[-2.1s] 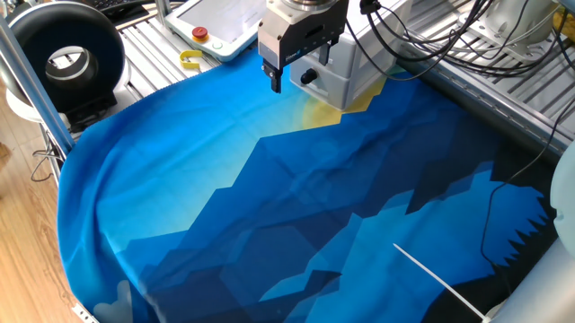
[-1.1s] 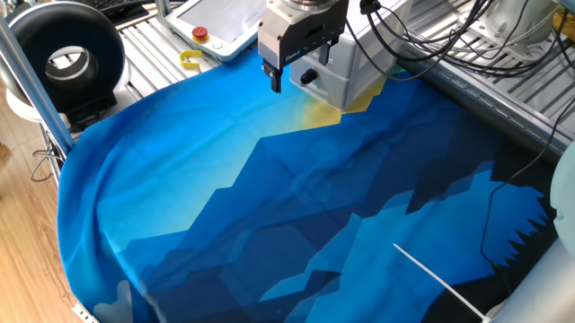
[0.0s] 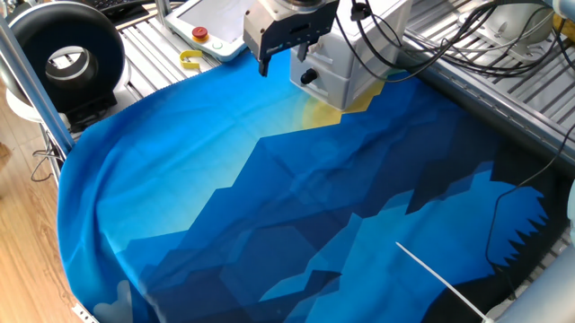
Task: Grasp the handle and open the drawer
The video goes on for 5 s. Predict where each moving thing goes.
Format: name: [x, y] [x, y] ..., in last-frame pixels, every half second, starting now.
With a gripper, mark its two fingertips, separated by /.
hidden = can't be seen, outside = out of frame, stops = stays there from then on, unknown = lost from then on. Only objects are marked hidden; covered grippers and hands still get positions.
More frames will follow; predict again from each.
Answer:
gripper: [281, 65]/[284, 64] [280, 64]/[283, 63] [280, 64]/[283, 63] [280, 64]/[283, 63] [284, 61]/[287, 60] [294, 48]/[296, 46] [306, 38]/[308, 35] [312, 23]/[313, 20] outside [288, 6]/[288, 2] outside

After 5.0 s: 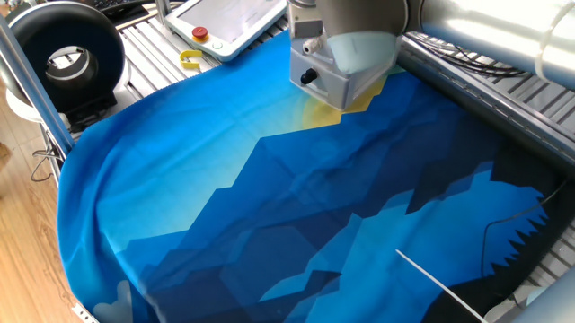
gripper: outside outside [287, 8]/[286, 4] [283, 10]/[282, 6] [280, 16]/[279, 13] [268, 7]/[267, 3] [268, 5]/[267, 1] [266, 5]/[265, 2] [266, 4]/[265, 0] [270, 7]/[269, 3] [272, 6]/[272, 2]

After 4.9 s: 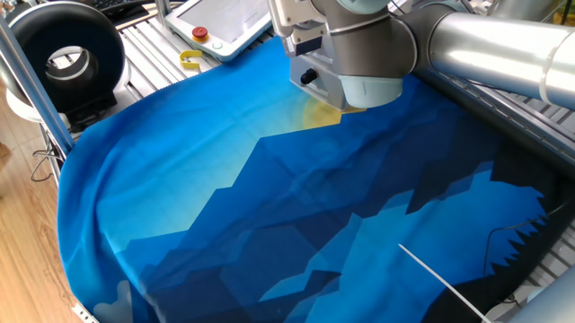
gripper: [272, 6]/[271, 3] [269, 6]/[268, 3] [261, 11]/[260, 7] [261, 11]/[260, 7] [262, 12]/[261, 9] [264, 13]/[263, 10] [265, 13]/[265, 10] [266, 14]/[265, 10] [265, 14]/[264, 10] [266, 15]/[265, 11] [278, 11]/[277, 7]

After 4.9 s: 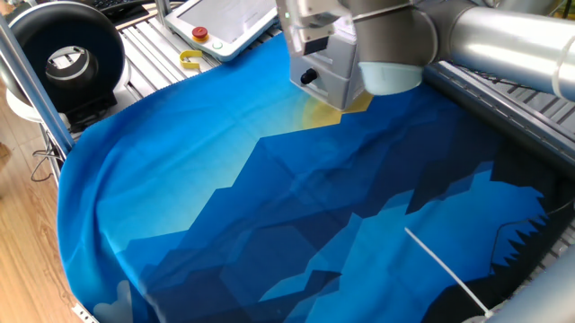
gripper: [275, 12]/[274, 8] [290, 8]/[289, 4] [292, 15]/[291, 11] [291, 23]/[290, 19] [292, 26]/[291, 23] [292, 26]/[291, 23] [299, 34]/[298, 31] [302, 33]/[301, 30] [300, 37]/[299, 33] [309, 26]/[308, 22] [312, 33]/[310, 30]

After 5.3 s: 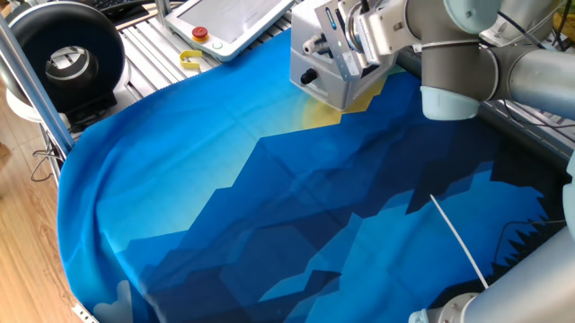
gripper: [315, 39]/[312, 31] [317, 47]/[309, 27] [309, 48]/[300, 29] [308, 44]/[299, 24] [308, 45]/[299, 25] [309, 44]/[299, 24] [310, 42]/[301, 22] [308, 36]/[303, 26] [311, 42]/[302, 22] [315, 39]/[307, 19] [310, 42]/[302, 22]

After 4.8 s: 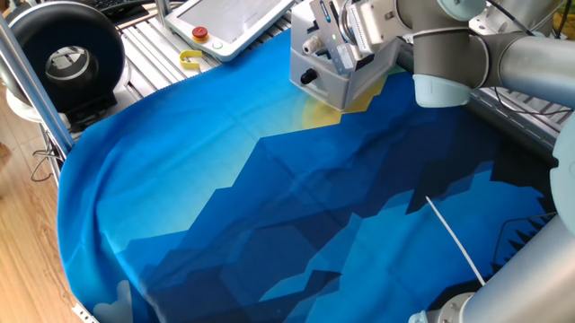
gripper: [313, 40]/[305, 20] [308, 44]/[300, 23] [308, 36]/[304, 26] [309, 41]/[301, 21] [305, 41]/[296, 22] [302, 41]/[293, 21] [298, 37]/[292, 23] [295, 37]/[291, 27] [295, 38]/[290, 28] [292, 31]/[291, 28] [291, 32]/[289, 29]

